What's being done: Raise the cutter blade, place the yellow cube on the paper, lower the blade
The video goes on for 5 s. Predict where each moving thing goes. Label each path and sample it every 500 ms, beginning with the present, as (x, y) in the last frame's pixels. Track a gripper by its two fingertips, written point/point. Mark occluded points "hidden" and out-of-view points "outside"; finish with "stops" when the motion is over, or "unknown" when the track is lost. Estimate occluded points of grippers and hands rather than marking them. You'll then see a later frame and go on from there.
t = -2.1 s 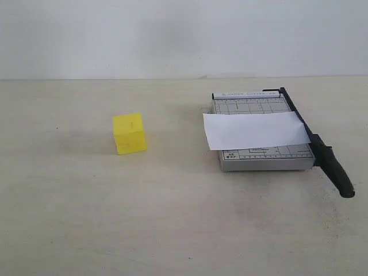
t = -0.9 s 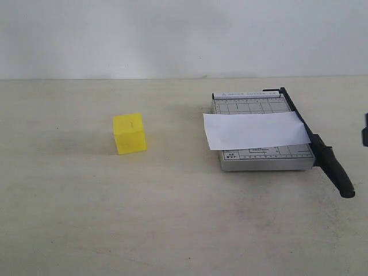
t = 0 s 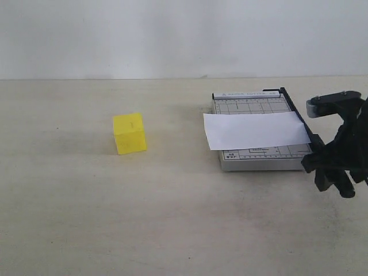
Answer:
black cutter blade arm: (322, 151) (322, 151) (326, 123) (329, 106) stops
robot's right gripper: (323, 183)/(358, 175) (331, 185)/(344, 182) (341, 124)/(356, 121) (324, 120)/(358, 110) (334, 59)/outside outside outside outside outside outside outside

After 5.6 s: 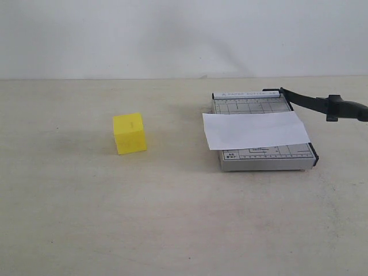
robot's left gripper: outside outside outside outside (2, 65)/(5, 66) (107, 96)/(109, 98) (119, 91)/(122, 92) (126, 86)/(129, 86) (117, 117)/(134, 118) (166, 94)/(180, 96) (238, 93)/(241, 95)

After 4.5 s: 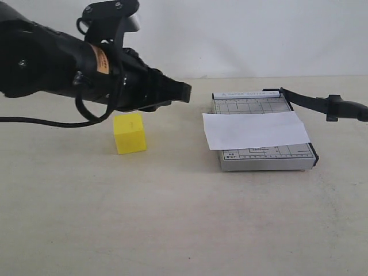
white paper strip: (256, 131) (256, 131) (256, 131) (256, 131) (256, 131) (262, 131) (269, 131) (272, 131) stops
robot's left gripper: (166, 94)/(180, 96) (238, 93)/(241, 95) (266, 103)/(268, 105) (268, 122)/(271, 123) (264, 138)/(267, 139) (278, 140)/(280, 142) (284, 141)/(286, 142) (289, 142)/(292, 143) (288, 142)/(291, 143) (296, 111)/(300, 113) (232, 90)/(264, 100)

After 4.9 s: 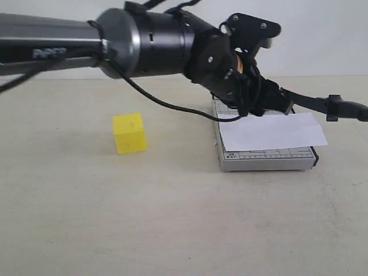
yellow cube: (129, 133) (129, 133) (129, 133) (129, 133) (129, 133) (130, 133) (130, 133) (131, 133) (130, 125) (174, 107) (215, 110)
robot's left gripper: (250, 91)/(279, 104) (136, 89)/(173, 83) (109, 111)/(151, 96) (101, 116)/(145, 107) (107, 116)/(150, 110) (113, 120)/(154, 112) (116, 129)/(156, 122) (121, 134)/(160, 129) (122, 120)/(151, 123) (168, 77)/(194, 94) (237, 88)/(261, 114)

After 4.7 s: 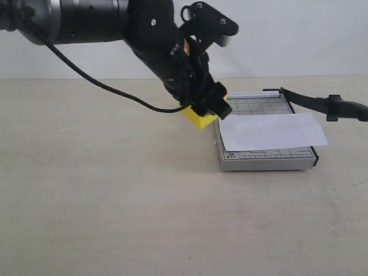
yellow cube: (204, 108) (222, 111) (240, 114) (255, 117) (255, 117) (256, 118) stops
robot's left gripper: (198, 84)/(223, 107) (245, 96)/(268, 121) (268, 89)/(288, 115) (256, 100)/(275, 123) (259, 99)/(278, 121) (258, 103)/(277, 125) (258, 101)/(278, 124) (257, 103)/(277, 125) (252, 99)/(277, 126) (254, 78)/(279, 101) (274, 91)/(276, 93)

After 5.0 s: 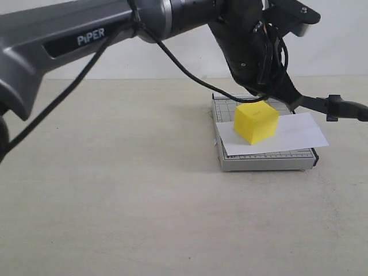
robot's left gripper: (274, 91)/(276, 93) (248, 73)/(251, 75) (139, 129)/(141, 132) (21, 207)/(23, 211) outside outside outside outside outside outside outside

